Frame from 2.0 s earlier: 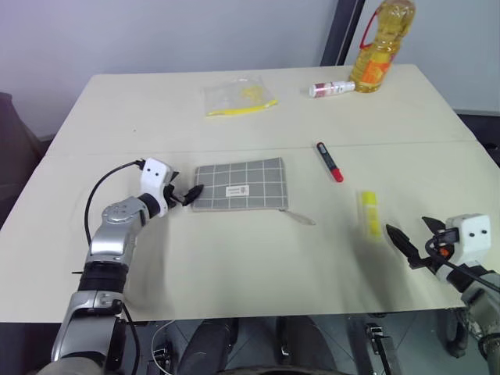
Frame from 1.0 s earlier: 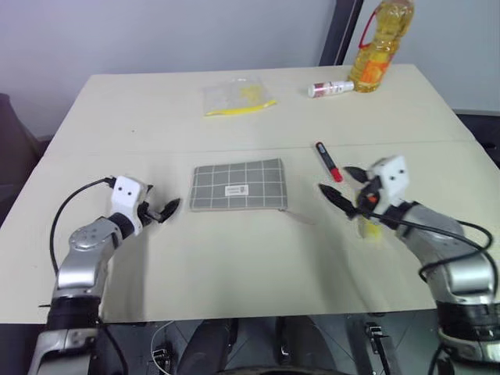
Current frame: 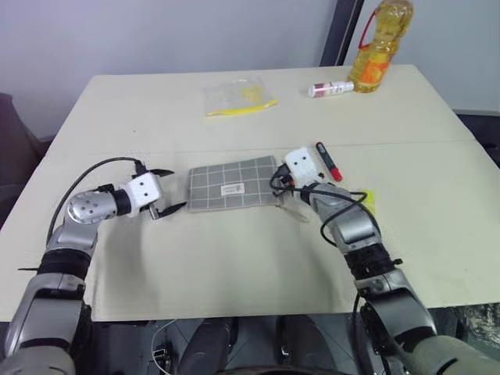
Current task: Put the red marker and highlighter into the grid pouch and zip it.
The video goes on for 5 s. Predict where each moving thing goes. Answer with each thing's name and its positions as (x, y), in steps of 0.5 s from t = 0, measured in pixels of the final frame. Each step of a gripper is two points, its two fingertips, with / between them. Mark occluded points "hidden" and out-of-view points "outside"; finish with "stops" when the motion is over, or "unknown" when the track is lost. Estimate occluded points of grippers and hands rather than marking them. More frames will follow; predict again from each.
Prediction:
grey grid pouch: (234, 184) (223, 188) (223, 188) (246, 169) (252, 171) (258, 173) (262, 170) (266, 166) (258, 165) (260, 161) (272, 163)
black marker with red cap: (330, 162) (330, 162) (330, 162) (330, 162) (330, 162) (330, 162) (330, 162) (330, 162) (328, 161) (336, 156) (342, 164)
left gripper: (175, 172)/(187, 202) (198, 178)/(202, 213) (215, 208)/(212, 214) (227, 187)/(229, 188) (233, 190)/(234, 192) (237, 192)/(238, 195) (242, 189)/(243, 192) (247, 186)/(248, 190) (236, 185)/(239, 188) (239, 180)/(242, 182) (251, 179)/(253, 181)
right gripper: (276, 175)/(278, 170) (265, 177)/(269, 171) (266, 177)/(270, 171) (302, 167)/(327, 153) (294, 169)/(307, 162) (283, 177)/(285, 175) (292, 180)/(304, 173) (301, 183)/(323, 171) (320, 174)/(333, 167) (339, 169)/(349, 164) (346, 177)/(354, 170)

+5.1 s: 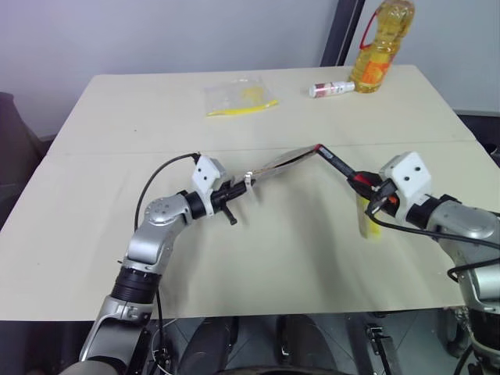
grey grid pouch: (275, 164) (273, 166) (270, 174) (273, 184) (279, 200) (292, 180) (296, 174) (297, 174) (293, 172) (292, 172) (293, 188)
black marker with red cap: (343, 166) (333, 176) (323, 187) (305, 202) (282, 213) hidden hidden hidden hidden hidden hidden
yellow highlighter: (371, 215) (371, 215) (371, 215) (371, 215) (371, 215) (371, 215) (371, 214) (368, 207) (351, 180) (344, 185) (327, 201)
left gripper: (253, 179)/(255, 181) (252, 184)/(255, 187) (252, 198)/(253, 201) (252, 207)/(252, 210) (252, 218)/(252, 221) (266, 199)/(267, 202) (275, 193)/(276, 195) (274, 192)/(276, 195) (268, 189)/(270, 192) (267, 188)/(269, 191) (268, 207)/(268, 211)
right gripper: (347, 179)/(355, 172) (338, 187)/(346, 179) (332, 196)/(338, 187) (312, 208)/(316, 198) (301, 215)/(308, 203) (350, 199)/(371, 182) (364, 218)/(386, 212) (366, 218)/(377, 213) (349, 192)/(362, 182) (342, 198)/(355, 188) (326, 213)/(337, 201)

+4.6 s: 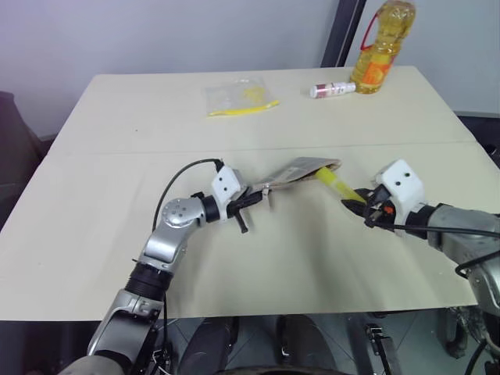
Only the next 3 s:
grey grid pouch: (292, 173) (293, 192) (296, 201) (308, 173) (315, 167) (301, 173) (285, 189)
yellow highlighter: (341, 188) (324, 204) (309, 217) hidden hidden hidden hidden
left gripper: (267, 189)/(269, 192) (268, 212)/(268, 215) (271, 222)/(271, 226) (282, 189)/(284, 193) (287, 182)/(289, 185) (274, 185)/(275, 187) (233, 191)/(244, 204)
right gripper: (341, 201)/(353, 190) (322, 216)/(333, 204) (310, 221)/(323, 205) (313, 197)/(334, 167) (278, 197)/(294, 183) (352, 167)/(355, 164) (353, 194)/(368, 181)

